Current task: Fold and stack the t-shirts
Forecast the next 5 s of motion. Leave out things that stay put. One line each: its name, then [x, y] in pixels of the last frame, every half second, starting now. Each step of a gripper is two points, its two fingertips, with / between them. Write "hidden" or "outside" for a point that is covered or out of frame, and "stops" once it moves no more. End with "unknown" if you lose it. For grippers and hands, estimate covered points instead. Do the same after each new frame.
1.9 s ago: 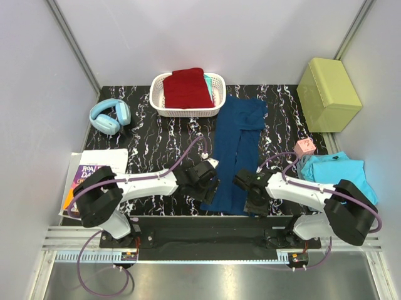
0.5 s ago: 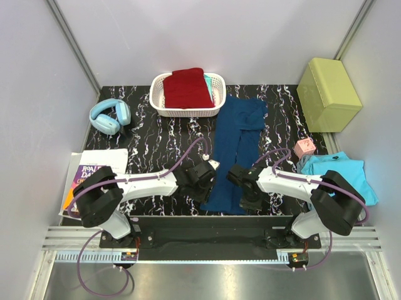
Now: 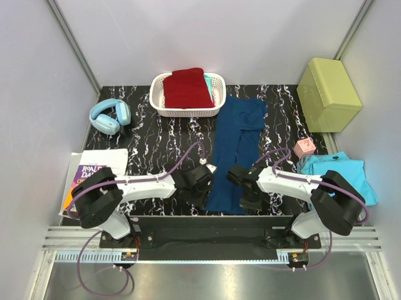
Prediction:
dark blue t-shirt: [237, 154] [237, 154] [237, 154] [237, 154] [238, 149] [239, 144] [239, 139] [239, 136] [239, 134] stops
robot's left gripper: [199, 203]/[206, 206] [199, 207]/[203, 208] [200, 205]/[206, 207] [202, 206]/[202, 206] [208, 192]/[208, 192] [209, 176]/[209, 176] [211, 152]/[211, 152] [217, 135]/[217, 135] [220, 122]/[220, 122] [221, 124]/[221, 124] [217, 129]/[227, 131]
robot's right gripper: [249, 213]/[249, 213] [250, 213]/[250, 213] [251, 213]/[251, 213] [252, 211]/[252, 211] [251, 200]/[251, 200] [251, 185]/[251, 185] [258, 160]/[258, 160] [263, 144]/[263, 144] [258, 133]/[258, 133] [263, 132]/[263, 132] [259, 134]/[265, 137]

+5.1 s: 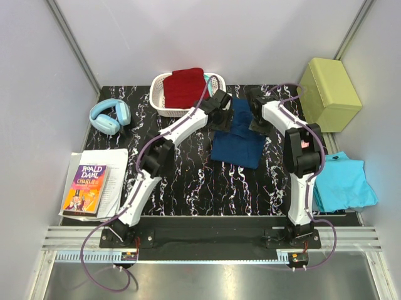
robot's left gripper: [216, 129]/[228, 131] [212, 129]/[228, 132] [215, 155]/[224, 156] [217, 157]/[225, 158] [217, 159]/[225, 160] [216, 160]/[223, 162] [216, 161]/[223, 162] [216, 161]/[223, 162] [215, 160]/[222, 161] [217, 144]/[227, 145] [216, 151]/[222, 151]
robot's right gripper: [258, 133]/[267, 137] [261, 135]/[262, 136] [253, 145]/[253, 145] [247, 139]/[247, 139] [250, 117]/[250, 117] [242, 125]/[242, 125] [243, 139]/[243, 139] [239, 139]/[239, 139] [240, 134]/[240, 134] stops

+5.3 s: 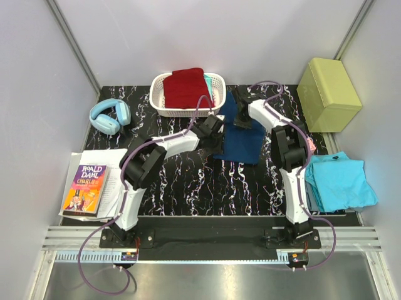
dark blue t-shirt: [241, 129] [241, 131] [240, 137] stops
robot's left gripper: [219, 153]/[223, 153] [220, 157]/[224, 158] [205, 165]/[217, 168] [211, 152]/[225, 154] [200, 169]/[213, 172] [200, 169]/[213, 172] [201, 168]/[214, 171] [203, 167]/[215, 170] [206, 168]/[216, 170] [209, 167]/[217, 169] [211, 168]/[214, 169]
robot's right gripper: [242, 129]/[242, 129] [247, 116]/[247, 116] [248, 113]/[249, 113] [248, 146]/[252, 147] [251, 161]/[264, 167] [252, 177]/[264, 182] [249, 172]/[260, 176] [250, 172]/[254, 173] stops

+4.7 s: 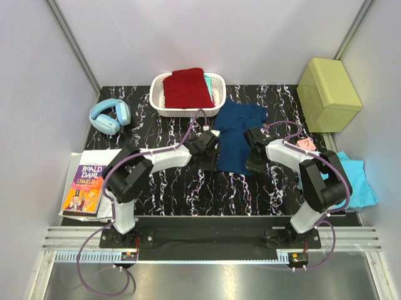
dark blue t-shirt: [239, 137] [239, 137] [237, 147] [234, 159] [234, 157] [235, 150] [236, 143] [234, 136] stops
robot's left gripper: [209, 167]/[217, 169] [212, 169]/[213, 169] [212, 178]/[212, 178] [207, 198]/[207, 198] [212, 185]/[212, 185] [215, 151]/[215, 151] [216, 127]/[216, 127] [213, 116]/[213, 116] [200, 121]/[213, 122] [201, 115]/[221, 117] [215, 137]/[230, 138]
robot's right gripper: [251, 172]/[252, 172] [251, 172]/[252, 172] [253, 181]/[254, 181] [258, 195]/[258, 195] [259, 176]/[260, 176] [258, 153]/[259, 154] [261, 130]/[262, 130] [256, 116]/[256, 116] [246, 120]/[254, 123] [247, 123]/[249, 123] [239, 140]/[242, 141]

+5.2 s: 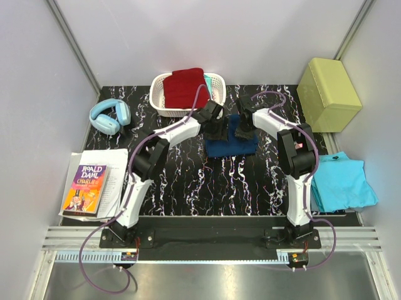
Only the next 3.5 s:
dark blue t-shirt: [232, 136] [226, 154] [221, 172] stops
robot's left gripper: [216, 140]/[228, 140] [210, 157]/[221, 159] [206, 176]/[216, 179] [201, 147]/[221, 151] [200, 163]/[215, 166] [203, 163]/[216, 166] [204, 160]/[218, 163] [183, 133]/[205, 134]
robot's right gripper: [239, 140]/[242, 141] [234, 159]/[237, 160] [235, 174]/[237, 175] [226, 137]/[234, 139] [232, 153]/[239, 154] [238, 166]/[239, 166] [239, 176]/[242, 177] [235, 136]/[250, 139]

